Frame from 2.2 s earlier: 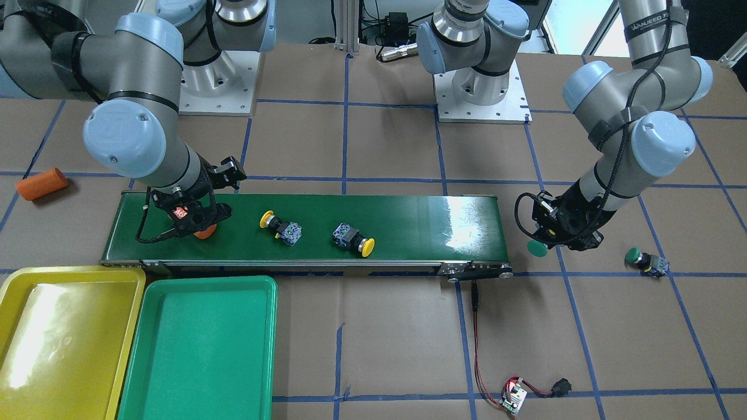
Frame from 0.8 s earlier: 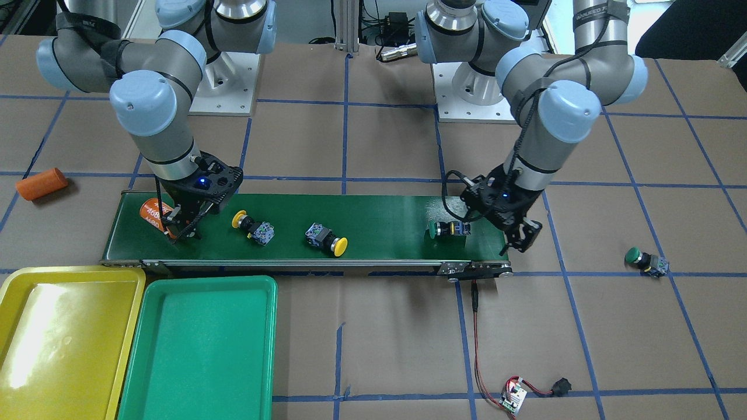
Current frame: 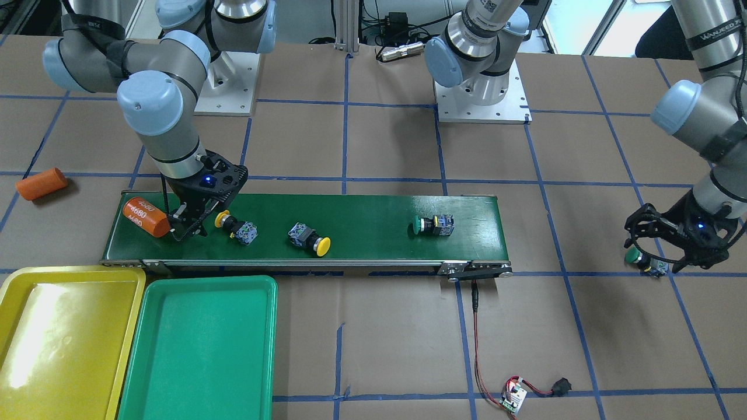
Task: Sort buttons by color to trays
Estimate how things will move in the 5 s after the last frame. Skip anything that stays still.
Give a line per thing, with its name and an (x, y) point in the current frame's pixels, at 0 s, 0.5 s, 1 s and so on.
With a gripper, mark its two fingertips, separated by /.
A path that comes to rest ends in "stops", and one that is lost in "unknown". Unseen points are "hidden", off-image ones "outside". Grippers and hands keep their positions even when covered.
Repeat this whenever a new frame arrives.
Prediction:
orange cylinder with white print: (146, 217) (137, 216) (127, 216) hidden hidden hidden (56, 203) (56, 200) (56, 196) stops
yellow push button: (236, 228) (227, 229) (226, 226) (179, 248) (120, 276) (89, 301) (78, 321) (78, 325) (77, 330) stops
yellow push button: (309, 240) (300, 240) (289, 240) (279, 240) (269, 240) (258, 240) (247, 240) (237, 240) (227, 240) (217, 240) (208, 239)
green push button: (433, 225) (423, 225) (414, 225) (404, 225) (395, 225) (385, 225) (375, 225) (365, 225) (355, 225) (346, 225) (337, 225)
green push button: (647, 261) (647, 261) (647, 261) (648, 265) (649, 269) (636, 272) (605, 270) (548, 255) (491, 239) (444, 227) (435, 230)
robot's left gripper: (668, 270)/(624, 248) (690, 278)/(651, 250) (675, 278)/(642, 249) (669, 282)/(637, 253) (654, 279)/(639, 265) (655, 280)/(640, 266) (616, 283)/(601, 267) (541, 272)/(528, 255) (469, 250)/(458, 235) (456, 236)/(444, 219) (479, 247)/(443, 218)
robot's right gripper: (225, 203)/(204, 233) (233, 203)/(213, 231) (228, 213)/(218, 226) (209, 230)/(199, 243) (125, 267)/(117, 283) (77, 285)/(70, 300) (77, 273)/(65, 303) (106, 230)/(93, 264) (162, 210)/(151, 244) (187, 207)/(177, 244) (191, 209)/(180, 246)

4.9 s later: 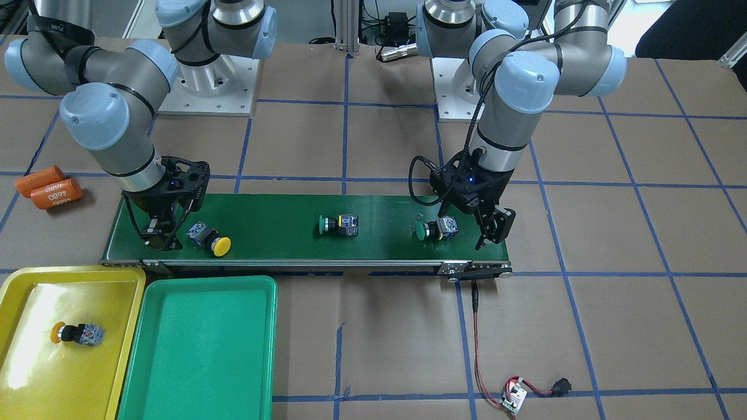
yellow push button: (209, 239) (200, 241) (191, 243) (144, 265) (97, 289) (93, 292) stops
green push button: (338, 225) (329, 225) (319, 225) (309, 225) (299, 225) (290, 224) (280, 224) (270, 224) (260, 224) (250, 224) (240, 224)
green push button: (437, 230) (428, 229) (419, 229) (409, 229) (400, 230) (390, 230) (381, 230) (371, 230) (361, 230) (351, 230) (341, 230)
robot's left gripper: (476, 246)/(443, 216) (515, 221)/(463, 196) (536, 189)/(479, 181) (553, 179)/(494, 177) (554, 184)/(495, 183) stops
robot's right gripper: (190, 208)/(179, 246) (195, 210)/(185, 246) (193, 224)/(187, 243) (149, 258)/(142, 279) (78, 283)/(74, 305) (76, 267)/(70, 302) (108, 217)/(98, 259) (173, 198)/(167, 237) (189, 205)/(184, 244) stops

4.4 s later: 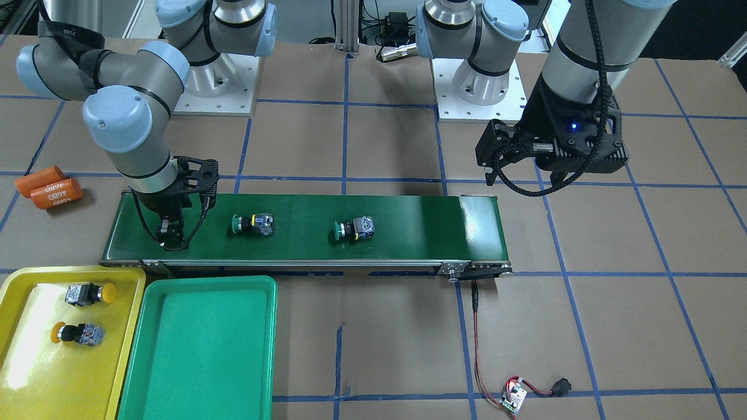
green push button: (252, 224) (243, 224) (233, 224) (225, 224) (218, 224) (206, 233) (193, 243) (183, 257) (187, 294) (192, 330) (193, 333)
green push button: (354, 230) (344, 230) (333, 230) (326, 230) (318, 230) (307, 229) (295, 229) (283, 229) (273, 229) (262, 229) (252, 229)
robot's right gripper: (189, 208)/(184, 246) (188, 210)/(183, 248) (190, 210)/(185, 248) (194, 209)/(187, 247) (203, 205)/(195, 243) (205, 207)/(199, 242) (199, 225)/(197, 238) (184, 260)/(182, 274) (187, 314)/(186, 330) (181, 280)/(176, 325) (170, 205)/(167, 249)

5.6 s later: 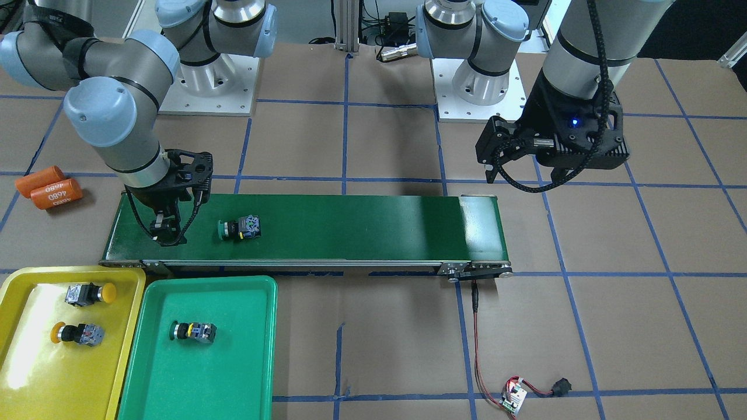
green push button: (239, 229) (229, 229) (224, 228) (219, 226) (211, 226) (201, 229) (166, 261) (126, 301) (160, 315) (172, 313) (175, 307)
robot's left gripper: (550, 182)/(490, 179) (549, 182)/(489, 180) (546, 177)/(487, 174) (543, 169)/(484, 165) (541, 168)/(482, 165) (532, 167)/(474, 167) stops
robot's right gripper: (187, 201)/(183, 240) (196, 200)/(191, 238) (200, 200)/(196, 237) (204, 206)/(200, 242) (203, 209)/(198, 244) (191, 222)/(189, 241) (153, 253)/(148, 271) (104, 297)/(95, 316) (165, 315)/(161, 335) (170, 283)/(161, 329) (160, 213)/(143, 261)

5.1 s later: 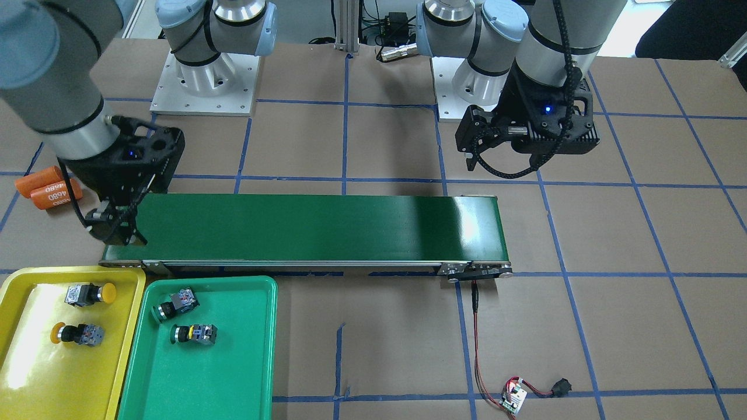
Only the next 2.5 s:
robot's right gripper: (162, 197)/(143, 245) (191, 131)/(150, 170) (198, 118)/(137, 144) (202, 119)/(140, 130) stops

